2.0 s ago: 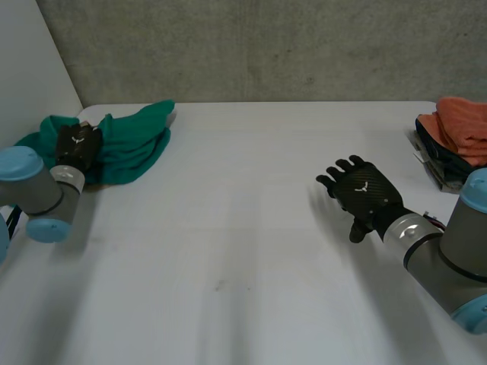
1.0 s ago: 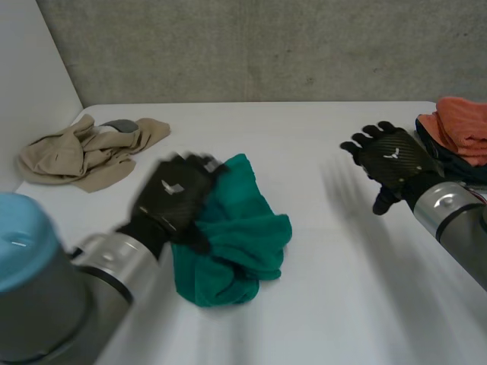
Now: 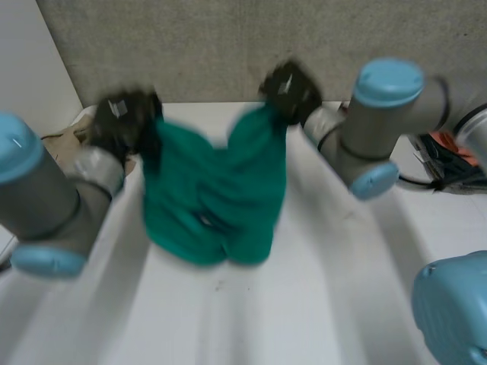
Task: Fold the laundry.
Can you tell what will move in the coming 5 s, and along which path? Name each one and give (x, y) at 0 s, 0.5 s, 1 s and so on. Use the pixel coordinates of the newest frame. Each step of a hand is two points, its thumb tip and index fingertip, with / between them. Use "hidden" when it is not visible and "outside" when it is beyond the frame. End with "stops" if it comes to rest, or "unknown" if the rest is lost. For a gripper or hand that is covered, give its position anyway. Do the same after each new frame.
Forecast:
green towel: (215, 190) (270, 166) (270, 210) (266, 148) (260, 60) (258, 93) (256, 158) (255, 222) (255, 222) (260, 207) (259, 217)
left robot hand: (154, 148)/(157, 122) (180, 194)/(187, 167) (170, 223)/(190, 158) (151, 159)/(167, 105) (129, 71)/(137, 40) (136, 102)/(147, 72) (151, 163)/(167, 129) (165, 224)/(186, 186) (160, 245)/(183, 205) (162, 204)/(180, 171) (167, 245)/(185, 211)
right robot hand: (280, 120)/(264, 97) (362, 193)/(342, 167) (387, 200)/(353, 154) (389, 138)/(364, 98) (386, 59)/(376, 32) (380, 97)/(369, 73) (373, 165)/(357, 141) (367, 233)/(345, 208) (368, 232)/(345, 207) (371, 225)/(348, 200) (372, 231)/(347, 205)

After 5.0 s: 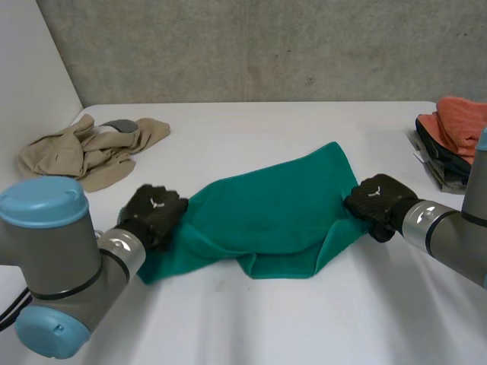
green towel: (259, 217) (259, 19) (243, 207) (253, 207) (282, 215) (283, 77) (282, 179) (287, 205) (293, 172) (290, 203) (270, 84)
left robot hand: (167, 245)/(185, 211) (79, 14)/(85, 2) (147, 235)/(155, 202) (155, 228)/(168, 192) (132, 200)/(141, 175) (98, 48)/(106, 35) (140, 163)/(144, 141) (135, 178)/(140, 154) (100, 157)/(108, 127) (113, 167)/(121, 146) outside
right robot hand: (372, 231)/(347, 205) (408, 34)/(403, 11) (367, 227)/(347, 202) (379, 217)/(358, 191) (419, 183)/(393, 161) (419, 68)/(406, 42) (380, 219)/(354, 189) (410, 213)/(377, 175) (471, 150)/(448, 124) (459, 149)/(437, 130) outside

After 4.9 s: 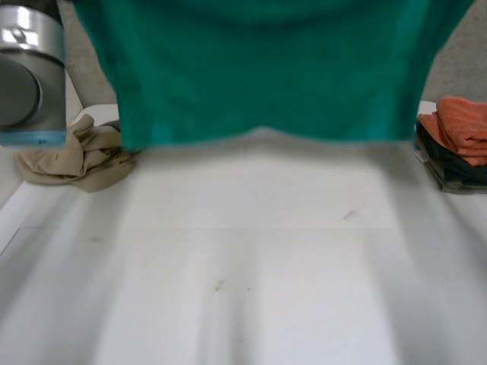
green towel: (270, 65) (270, 161) (279, 219) (288, 213) (288, 219) (285, 224) (281, 229) (277, 234) (271, 238) (265, 241) (264, 242)
left robot hand: outside (129, 248)/(140, 223) (128, 226)/(141, 201) (149, 188)/(161, 156) (168, 206)/(187, 141) (175, 207)/(195, 138) (183, 208)/(203, 135) (194, 212)/(213, 137) (219, 232)/(234, 157) (244, 252)/(254, 177) (224, 257)/(235, 183)
right robot hand: outside (423, 225)/(400, 202) (438, 217)/(414, 194) (434, 192)/(412, 162) (421, 225)/(393, 168) (390, 234)/(359, 175) (360, 243)/(325, 182) (333, 250)/(296, 187) (320, 246)/(290, 184) (308, 243)/(284, 181) (317, 239)/(286, 181)

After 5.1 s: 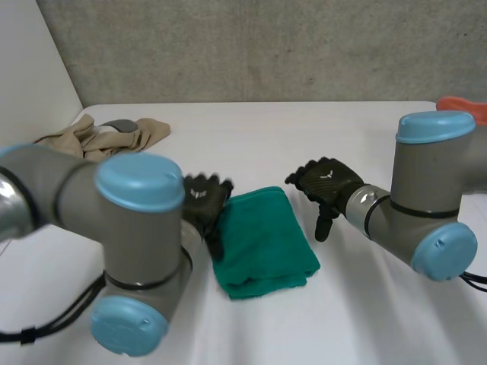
green towel: (264, 242) (259, 243) (251, 224) (333, 158) (466, 116) stops
khaki shorts: (91, 153) (91, 153) (91, 153) (91, 153) (91, 153) (91, 153) (91, 153) (91, 153) (130, 168) (195, 194) (259, 220)
left robot hand: (218, 257)/(229, 183) (271, 227)/(320, 138) (266, 228)/(319, 144) (271, 193)/(323, 103) (280, 177)/(328, 81) (293, 189)/(345, 94) outside (94, 157)/(91, 114) (106, 163)/(106, 116) (127, 173)/(131, 120) (148, 183)/(156, 123)
right robot hand: (320, 238)/(287, 181) (283, 297)/(245, 236) (275, 253)/(250, 215) outside outside outside outside (346, 221)/(314, 176) (344, 218)/(313, 172) (341, 214)/(312, 164) (338, 209)/(310, 157)

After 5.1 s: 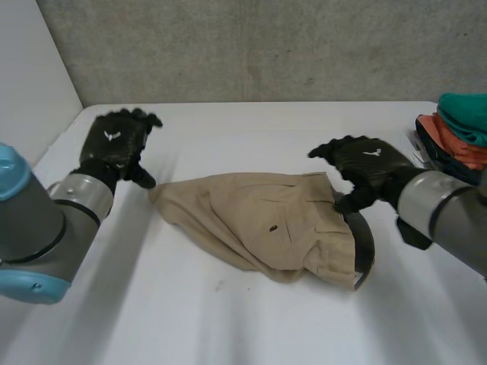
khaki shorts: (272, 225) (290, 253) (297, 266) (295, 199) (276, 119) (258, 156) (274, 175) (290, 194) (289, 202) (284, 207) (280, 211)
left robot hand: (152, 185)/(161, 124) (157, 197)/(166, 139) (175, 218)/(189, 162) (173, 148)/(186, 111) (161, 68)/(168, 51) (176, 151)/(186, 121) (197, 154)/(211, 110) (218, 158)/(236, 99) (220, 158)/(237, 90) (217, 158)/(231, 83) (227, 164)/(240, 84)
right robot hand: (338, 208)/(310, 155) (364, 282)/(317, 231) (362, 276)/(314, 212) (351, 160)/(326, 120) (353, 63)/(339, 49) (337, 151)/(320, 120) (345, 156)/(330, 117) (353, 162)/(340, 114) (332, 181)/(308, 132) (305, 204)/(266, 155) (291, 213)/(250, 160)

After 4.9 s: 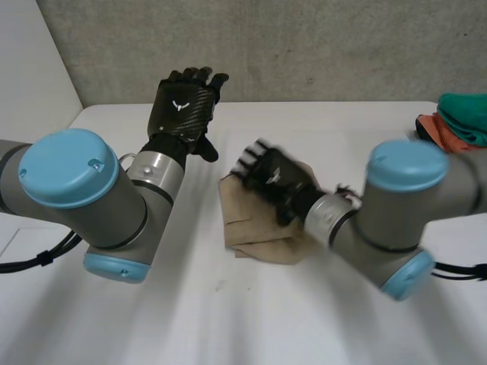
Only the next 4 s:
green towel: (468, 119) (468, 119) (468, 119) (468, 119) (468, 119) (468, 123) (466, 143) hidden hidden
khaki shorts: (280, 211) (283, 212) (288, 210) (283, 203) (310, 161) (437, 38) (466, 116) stops
left robot hand: (215, 158)/(227, 77) (259, 196)/(271, 127) (259, 231)/(267, 172) (268, 213)/(303, 138) (278, 189)/(334, 96) (286, 154)/(344, 43) (266, 164)/(315, 64) (159, 140)/(183, 48) (52, 116)/(51, 32)
right robot hand: (282, 222)/(232, 173) (320, 198)/(304, 139) (327, 223)/(309, 174) (313, 214)/(293, 172) (336, 169)/(315, 137) (476, 17)/(457, 0) outside outside (339, 138)/(308, 58)

